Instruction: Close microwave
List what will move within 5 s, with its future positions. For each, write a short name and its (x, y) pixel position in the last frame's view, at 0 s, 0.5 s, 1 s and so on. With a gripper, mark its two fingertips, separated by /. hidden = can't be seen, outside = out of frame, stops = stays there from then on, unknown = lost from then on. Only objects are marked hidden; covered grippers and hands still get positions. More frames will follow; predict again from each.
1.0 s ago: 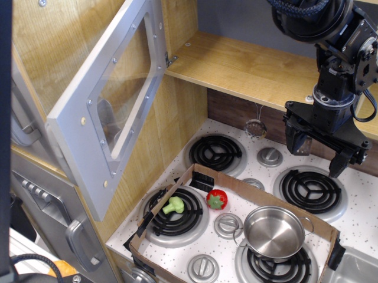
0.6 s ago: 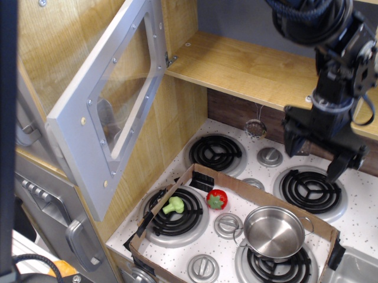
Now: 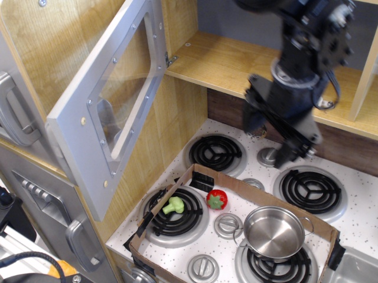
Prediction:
grey microwave door: (118, 94) (118, 94) (118, 94) (118, 94) (118, 94) (119, 95) (126, 98) (175, 99) (208, 96) (233, 87) (259, 69)
black robot gripper: (249, 131)/(279, 166) (189, 86)/(209, 124) (148, 40)/(161, 80) (111, 16)/(117, 59) (63, 9)/(63, 52) (47, 31)/(45, 73) (45, 75)/(54, 116) (97, 89)/(112, 127) (167, 97)/(185, 131) (200, 92)/(218, 124) (233, 80)/(251, 110)

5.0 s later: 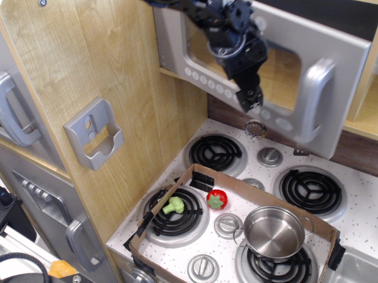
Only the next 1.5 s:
grey microwave door: (259, 69) (261, 55) stops
black robot gripper: (233, 80)/(251, 110) (253, 68)/(271, 98) (263, 65)/(281, 94) (266, 67)/(284, 96)

